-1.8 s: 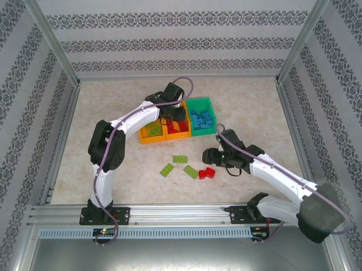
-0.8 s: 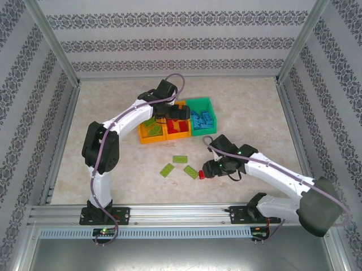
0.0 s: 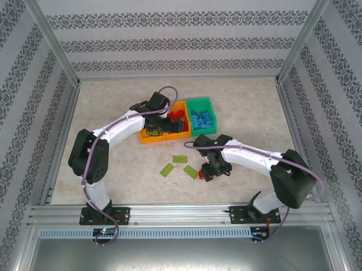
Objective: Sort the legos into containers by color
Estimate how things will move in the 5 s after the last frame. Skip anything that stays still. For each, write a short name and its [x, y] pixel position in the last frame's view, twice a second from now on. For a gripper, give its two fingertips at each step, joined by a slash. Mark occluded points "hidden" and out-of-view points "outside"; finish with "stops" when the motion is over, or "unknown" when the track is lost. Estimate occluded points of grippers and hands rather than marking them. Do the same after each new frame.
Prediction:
red lego brick: hidden [211, 171] [211, 170] hidden hidden [176, 125] stops
small red lego brick: [202, 174] [197, 169] stops
robot's left gripper: [161, 129]/[179, 129] [159, 129]/[177, 129] [154, 131]/[172, 132] [145, 146]/[163, 148] [149, 160]/[166, 166] [155, 165]/[170, 174] [156, 165]/[169, 173] [157, 165]/[165, 170] [159, 165]/[164, 168] [163, 145]/[168, 147] [154, 123]/[159, 124]
robot's right gripper: [210, 178]/[222, 172] [207, 174]/[218, 169] [209, 171]/[214, 169] [193, 139]/[199, 139] [176, 119]/[181, 121] [173, 117]/[180, 120] [171, 115]/[181, 119] [175, 108]/[186, 113] [181, 112]/[192, 116] [187, 124]/[198, 127] [188, 136]/[200, 138]

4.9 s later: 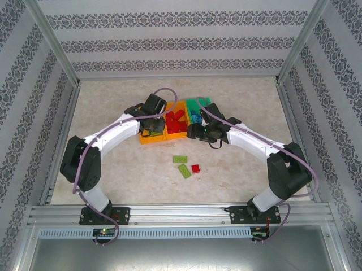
green lego brick: [180, 159] [180, 159] [180, 159] [180, 159] [180, 159] [180, 158] [169, 138] [161, 130] [155, 126] [150, 124] [150, 124]
robot's left gripper: [155, 125]/[160, 126] [149, 124]/[154, 125] [141, 118]/[160, 118] [139, 119]/[158, 118] [132, 123]/[152, 121] [128, 124]/[148, 122] [123, 131]/[143, 128] [120, 137]/[140, 134] [120, 139]/[140, 137] [133, 140]/[152, 143] [161, 153]/[175, 166]
robot's right gripper: [190, 134]/[201, 137] [180, 151]/[194, 152] [171, 159]/[188, 159] [173, 161]/[190, 160] [173, 161]/[188, 160] [176, 160]/[188, 158] [162, 142]/[173, 141] [151, 116]/[161, 119] [145, 114]/[158, 118] [144, 114]/[159, 118] [166, 117]/[182, 121]

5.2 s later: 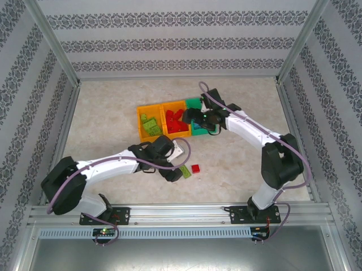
green lego brick: [184, 171] hidden hidden hidden hidden hidden hidden hidden hidden [150, 126] [150, 126]
robot's left gripper: [167, 159]/[179, 174] [179, 164]/[189, 181] [182, 166]/[189, 181] [183, 168]/[188, 178] [171, 153]/[178, 163] [149, 123]/[159, 129] [142, 119]/[153, 122] [141, 119]/[158, 121] [138, 119]/[157, 120] [133, 117]/[153, 117] [128, 125]/[148, 124]
robot's right gripper: [184, 120]/[200, 126] [207, 123]/[223, 131] [213, 127]/[229, 135] [215, 127]/[231, 136] [211, 133]/[228, 139] [199, 147]/[218, 149] [190, 164]/[207, 162] [188, 169]/[202, 166] [193, 170]/[199, 168] [189, 163]/[194, 161] [178, 123]/[183, 124]

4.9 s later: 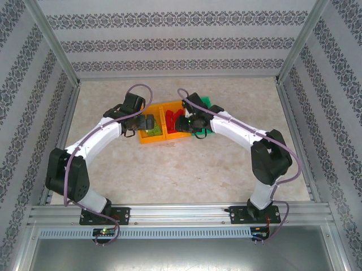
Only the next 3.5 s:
robot's left gripper: [129, 123]/[149, 123] [127, 129]/[147, 128] [127, 129]/[147, 129] [120, 128]/[140, 127] [115, 126]/[135, 127] [104, 129]/[125, 129] [106, 128]/[126, 128] [108, 127]/[127, 127]
robot's right gripper: [178, 128]/[183, 129] [175, 114]/[180, 116] [170, 109]/[186, 114] [214, 112]/[235, 112] [239, 124]/[259, 126] [238, 122]/[258, 124] stops

